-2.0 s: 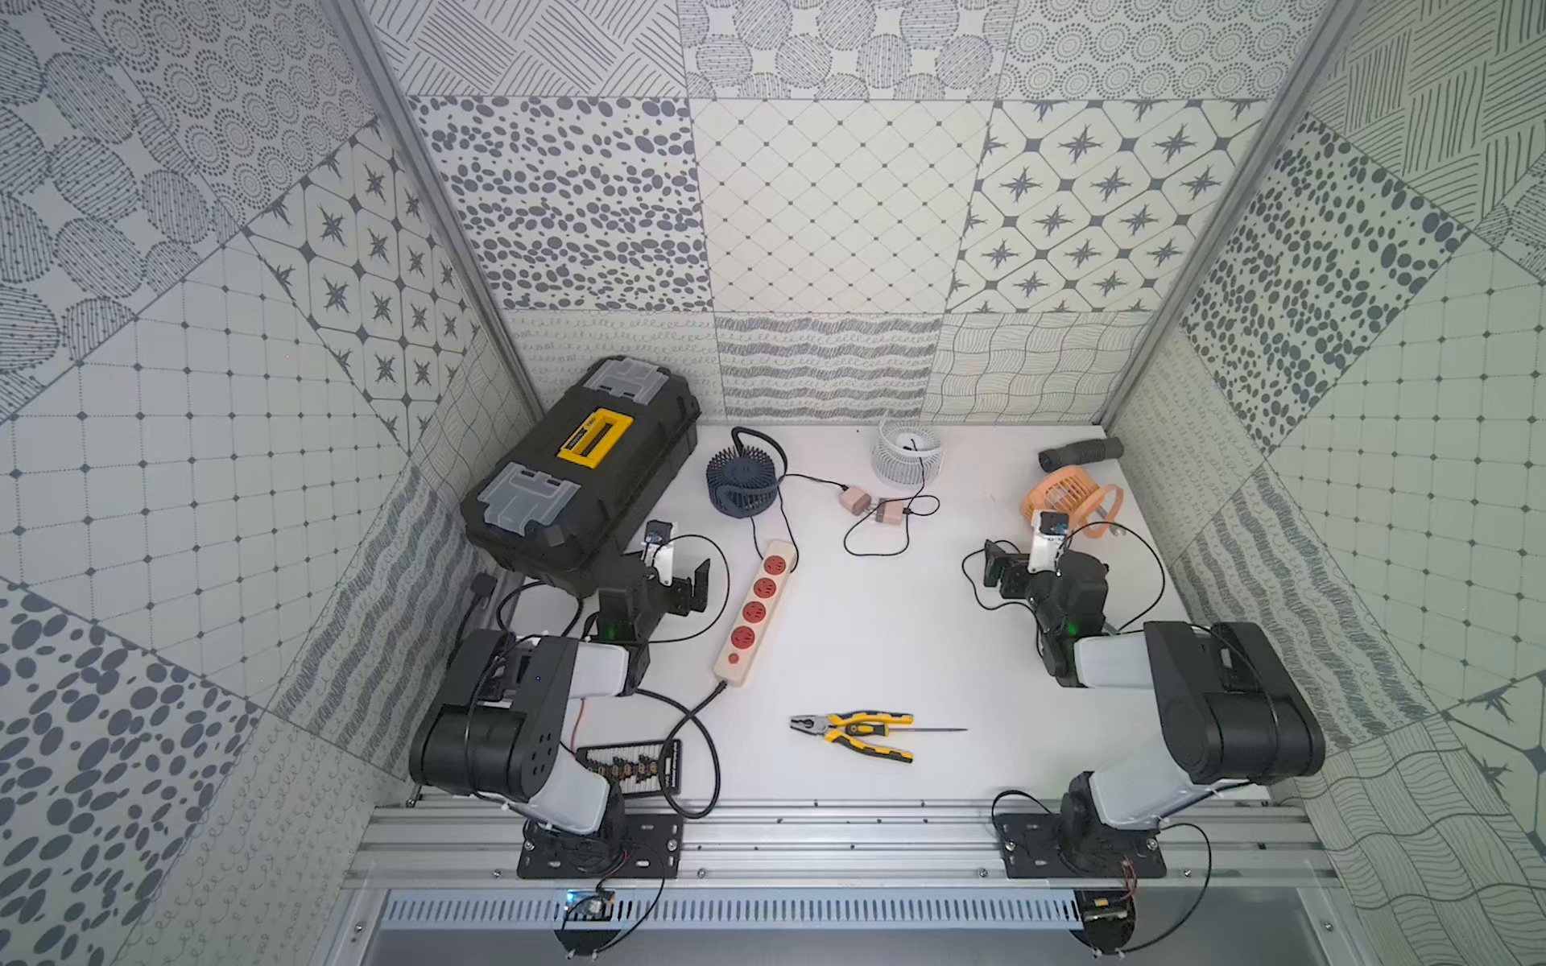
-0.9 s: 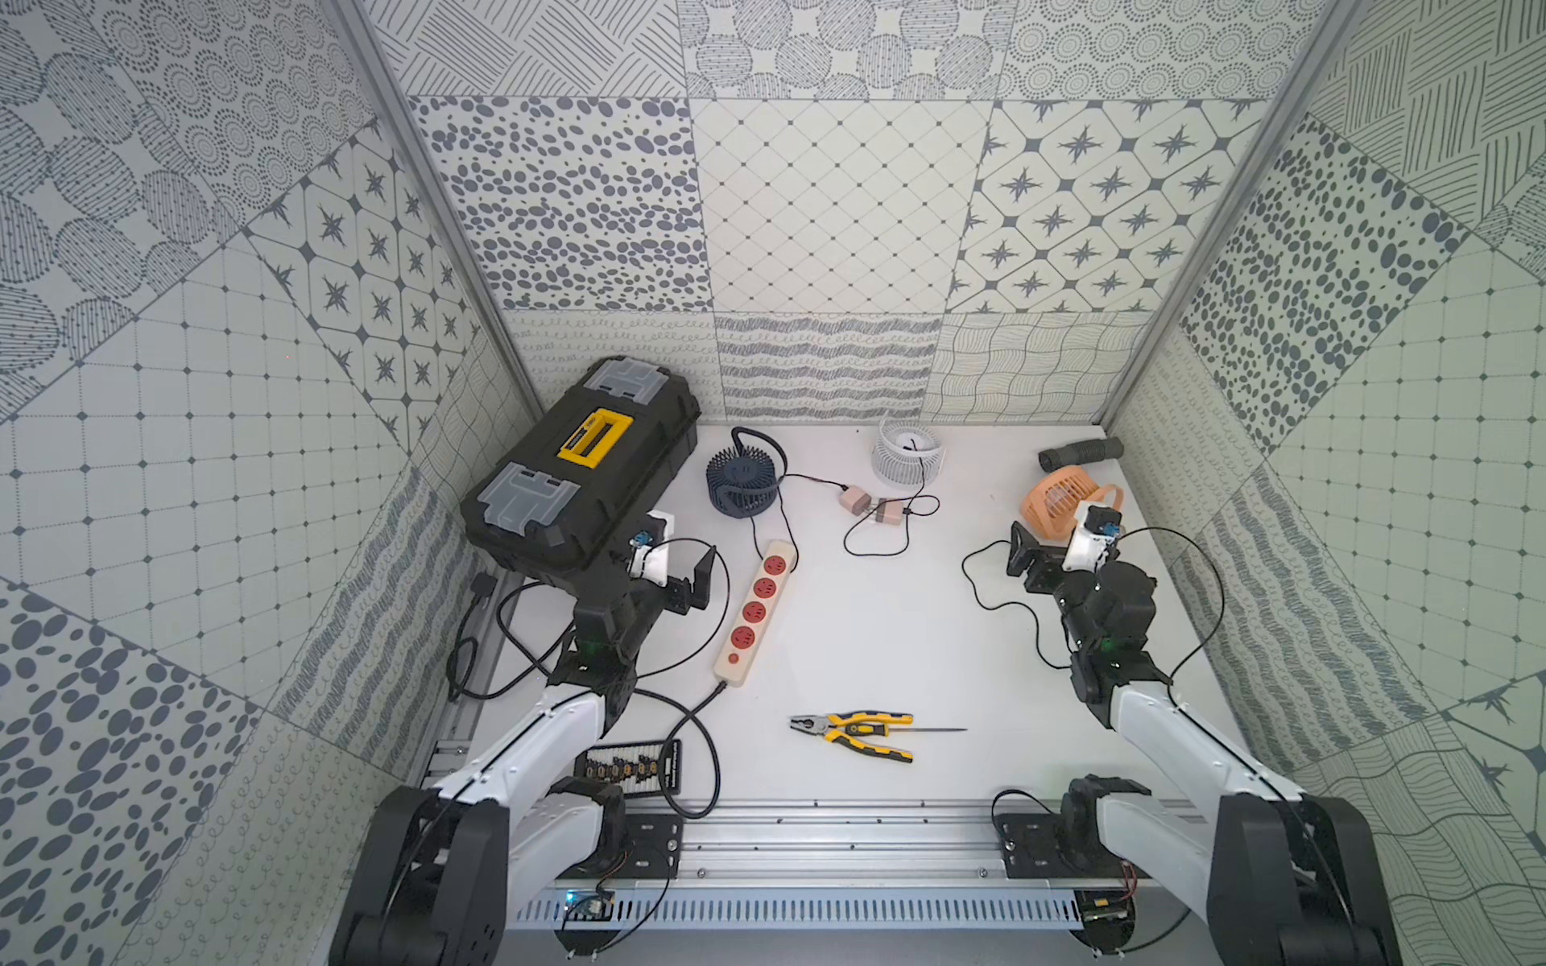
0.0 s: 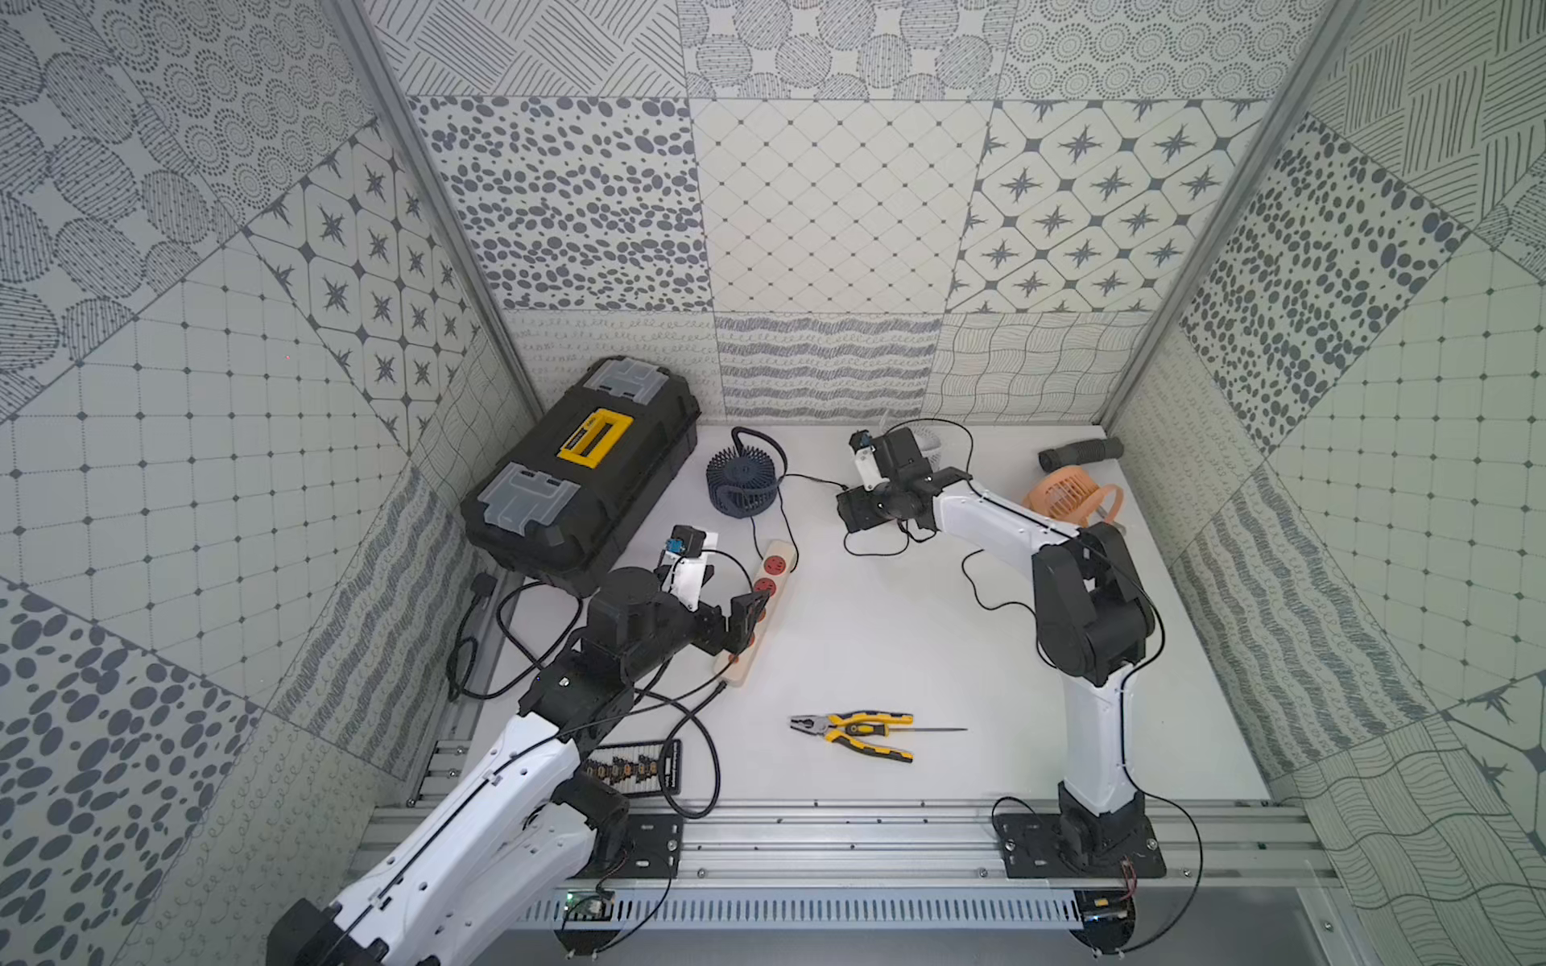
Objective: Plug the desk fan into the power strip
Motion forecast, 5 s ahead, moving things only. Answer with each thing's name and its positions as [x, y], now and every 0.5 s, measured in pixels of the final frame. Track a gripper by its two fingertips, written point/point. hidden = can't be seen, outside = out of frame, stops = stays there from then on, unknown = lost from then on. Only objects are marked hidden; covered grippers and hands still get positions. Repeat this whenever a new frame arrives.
pink plug adapter of the blue fan: [855, 500] [855, 500] [858, 500] [841, 517] [811, 558] [804, 555] [804, 565] [812, 582] [836, 604] stops
robot's left gripper: [712, 574]/[765, 593] [716, 590]/[768, 606] [727, 596]/[775, 610] [758, 597]/[801, 601] [785, 590]/[821, 593] [770, 569]/[801, 567] [788, 568]/[802, 569] [807, 584]/[820, 592] [830, 607]/[841, 620] [836, 610]/[846, 624] [824, 595]/[851, 628]
robot's right gripper: [842, 509]/[881, 495] [836, 504]/[866, 489] [841, 502]/[860, 493] [826, 512]/[848, 513] [799, 546]/[814, 556] [788, 543]/[800, 554] [794, 551]/[807, 565] [836, 563]/[866, 578] [838, 588]/[857, 602] [840, 604]/[853, 614] [850, 597]/[861, 602]

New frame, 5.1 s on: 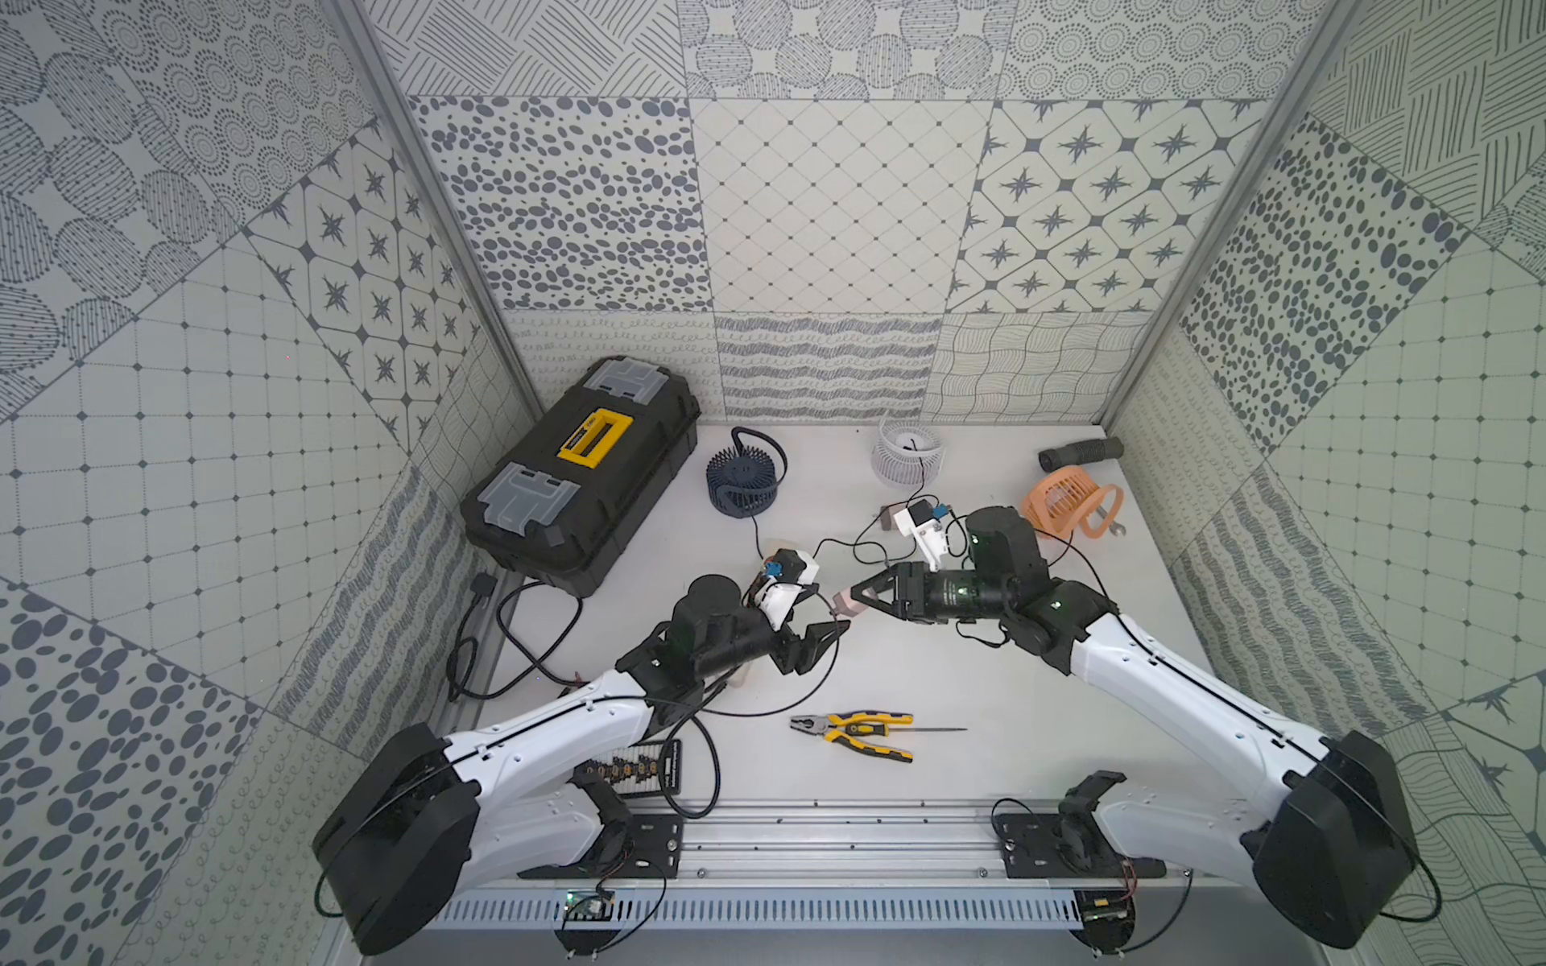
pink plug adapter of the blue fan: [848, 601] [866, 586] [875, 595] [880, 602] [862, 600] [841, 586] [834, 584] stops
robot's left gripper: [817, 589]/[847, 620] [744, 555]/[781, 553] [752, 560]/[783, 551] [803, 577]/[822, 573] [794, 580]/[815, 579] [789, 610]/[801, 607] stops
robot's right gripper: [854, 593]/[867, 596] [872, 582]/[888, 581] [879, 593]/[895, 589] [881, 602]/[899, 593] [850, 598]/[869, 585] [826, 584]/[845, 570] stops

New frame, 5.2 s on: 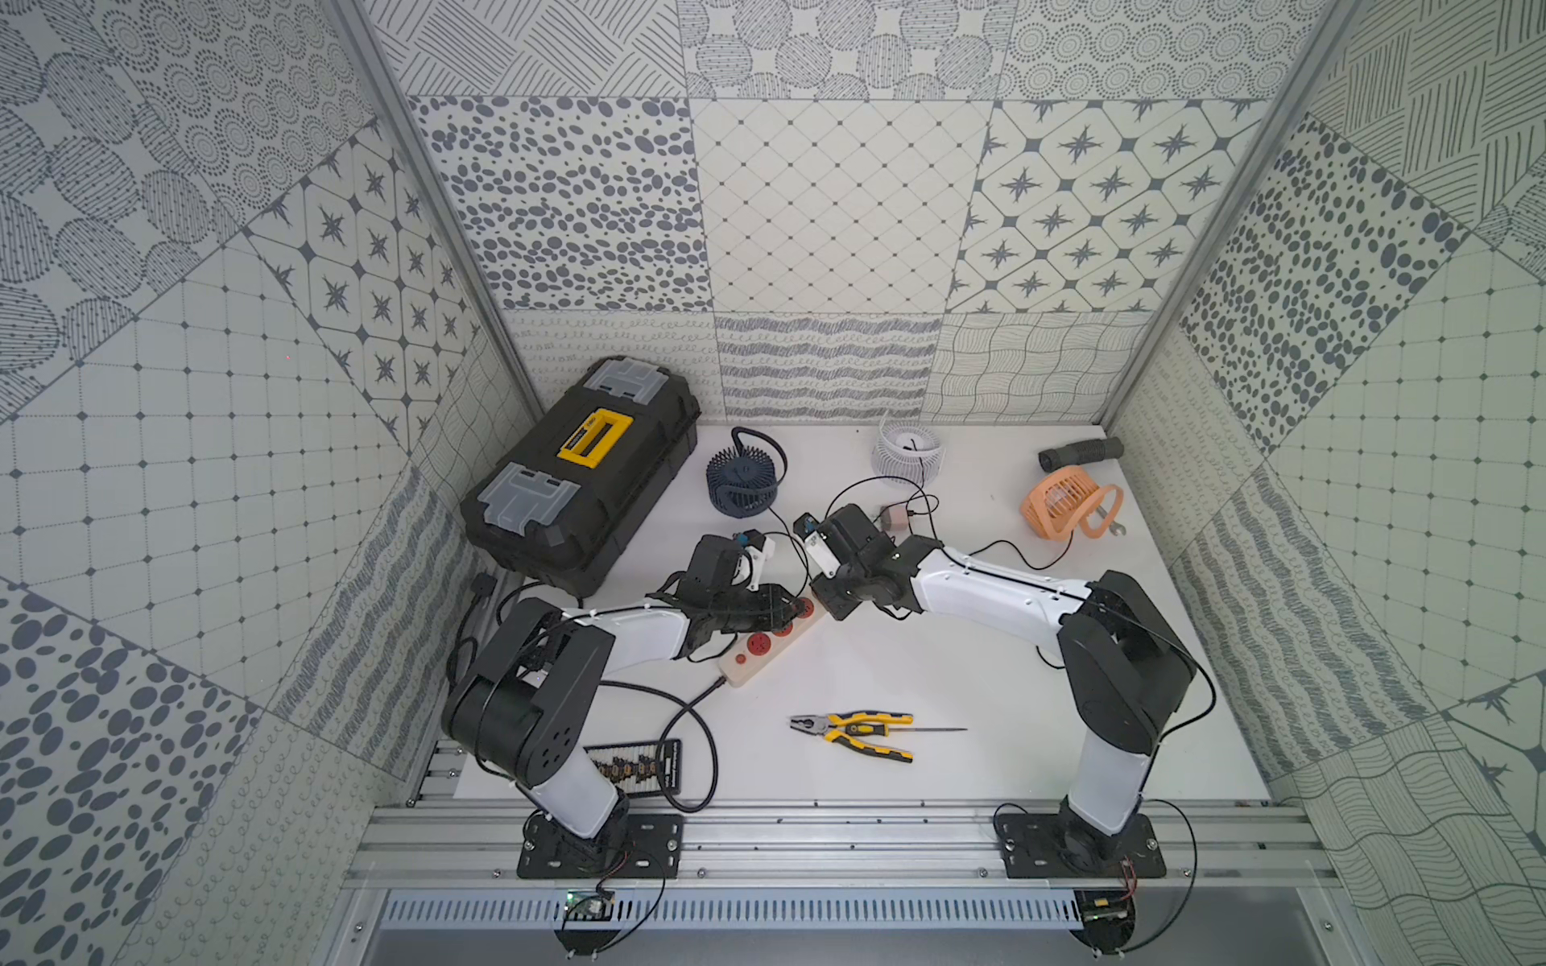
pink plug adapter of the blue fan: [826, 592] [826, 592] hidden hidden hidden hidden [846, 621] stops
robot's left gripper: [788, 609]/[799, 607] [787, 609]/[799, 607] [786, 609]/[797, 606] [784, 609]/[795, 606] [784, 610]/[795, 607] [784, 607]/[796, 604] [797, 602]/[812, 599] [818, 621]/[834, 617] [824, 622]/[834, 618] [820, 612]/[832, 609] [824, 608]/[832, 606]
robot's right gripper: [823, 593]/[841, 577] [823, 596]/[843, 583] [819, 604]/[841, 593] [819, 607]/[841, 597] [820, 614]/[843, 607] [822, 632]/[857, 624] [833, 625]/[880, 620] [851, 607]/[880, 605] [842, 608]/[863, 606] stops

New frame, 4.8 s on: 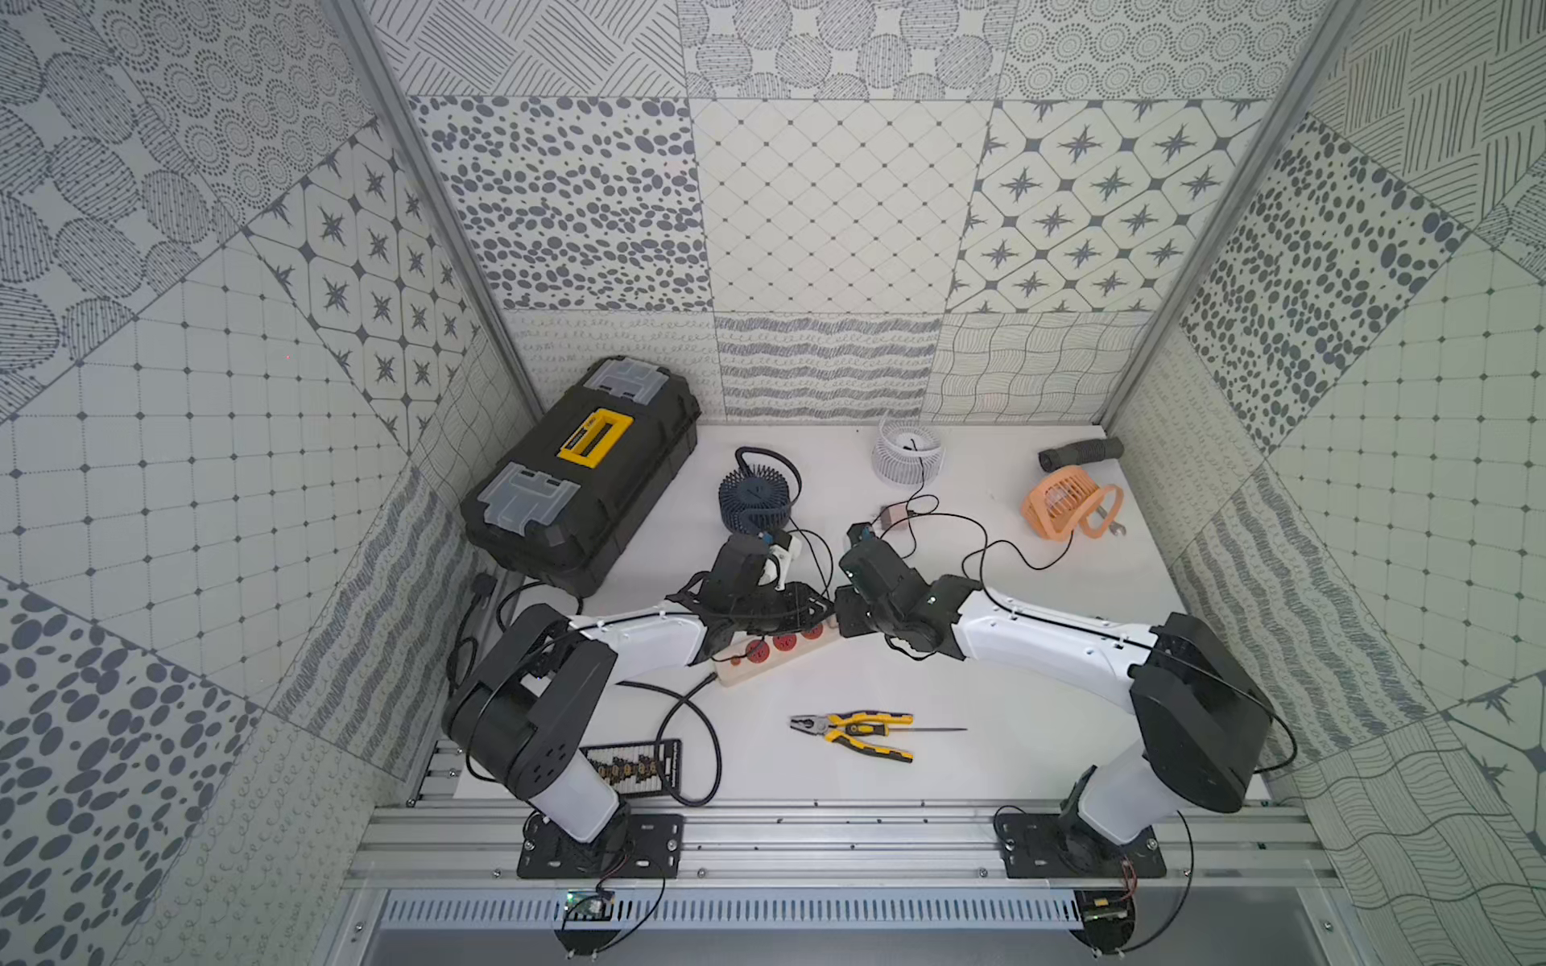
pink plug adapter of the white fan: [894, 514] [894, 514] [894, 514] [894, 514] [894, 514] [894, 514] [894, 514] [894, 514] [895, 517] [905, 536] [913, 580]
robot's left gripper: [822, 611]/[831, 608] [823, 610]/[831, 608] [824, 609]/[831, 608] [825, 602]/[832, 602] [807, 578]/[831, 579] [815, 534]/[846, 545] [825, 548]/[855, 555] [813, 567]/[844, 574] [810, 568]/[842, 575] [805, 571]/[837, 578] [812, 581]/[842, 585]
robot's right gripper: [837, 605]/[855, 601] [837, 606]/[852, 603] [840, 612]/[855, 610] [842, 607]/[857, 606] [817, 615]/[862, 606] [897, 555]/[950, 562] [892, 540]/[935, 543] [883, 521]/[914, 521] [883, 518]/[908, 518] [907, 538]/[932, 537] [908, 587]/[934, 582]

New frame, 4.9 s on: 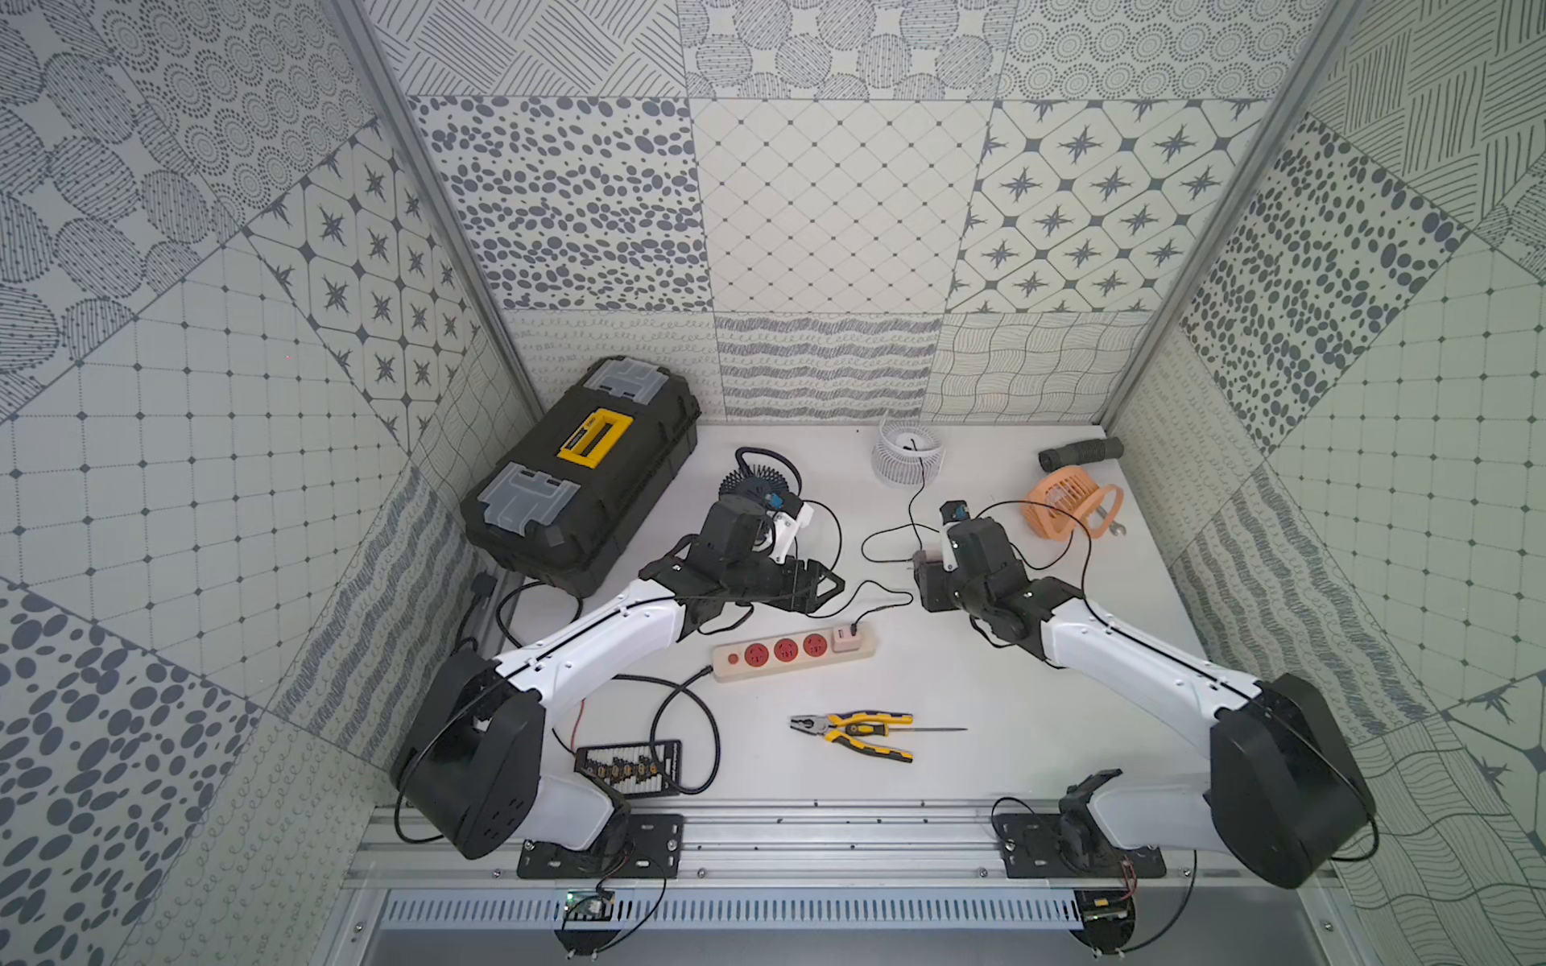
pink plug adapter of the white fan: [923, 575] [873, 602] [853, 613] [856, 609] [855, 599] [850, 587] [847, 582] [854, 603] [855, 612] [855, 613] [870, 616]
robot's left gripper: [810, 579]/[840, 583] [819, 588]/[846, 588] [824, 594]/[849, 586] [840, 613]/[854, 608] [845, 616]/[853, 613] [824, 584]/[831, 583] [836, 594]/[838, 597] [846, 614]/[846, 618] [847, 617]/[847, 621] [848, 618]/[848, 622] [820, 594]/[842, 614]
robot's right gripper: [917, 573]/[943, 571] [861, 625]/[884, 610] [844, 627]/[865, 607] [845, 626]/[867, 607] [840, 630]/[878, 602] [873, 600]/[895, 583] [870, 603]/[870, 593] [865, 599]/[861, 592] [861, 604]/[858, 600] [859, 609]/[856, 605] [872, 610]/[874, 606]

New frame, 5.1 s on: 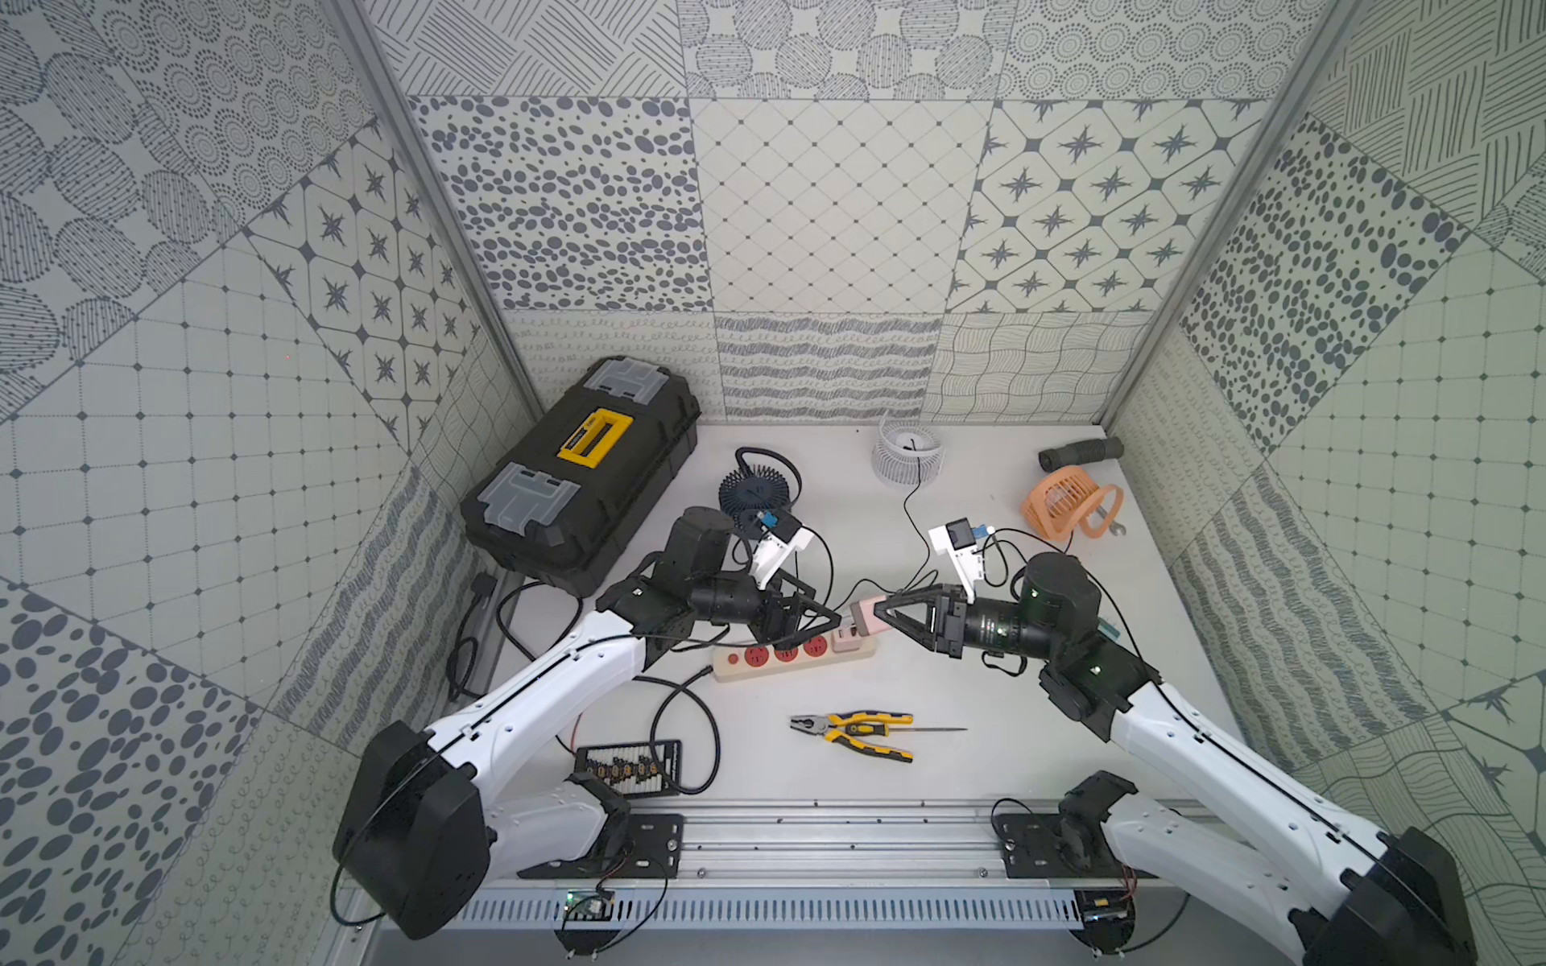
cream power strip with red sockets: [792, 650] [792, 650] [793, 651] [800, 641] [822, 631] [822, 633] [827, 636] [834, 643] stops
pink plug adapter of the blue fan: [846, 638] [846, 638] [846, 633] [849, 602] [862, 592] stops
pink plug adapter of the white fan: [872, 616] [889, 616] [891, 620] [902, 619] [910, 621] [892, 623] [877, 625] [850, 625] hidden hidden hidden
robot's left gripper: [813, 597]/[838, 617] [755, 637]/[792, 663] [746, 648]/[773, 676] [765, 654]/[785, 671] [795, 633]/[832, 654] [771, 653]/[813, 670] [780, 672]/[813, 680] [796, 677]/[816, 679] [803, 675]/[818, 676] stops
robot's right gripper: [876, 610]/[878, 606] [895, 612]/[902, 608] [896, 617]/[903, 613] [910, 610]/[919, 607] [908, 610]/[922, 610] [892, 616]/[908, 618] [878, 614]/[893, 618] [851, 613]/[867, 618] stops

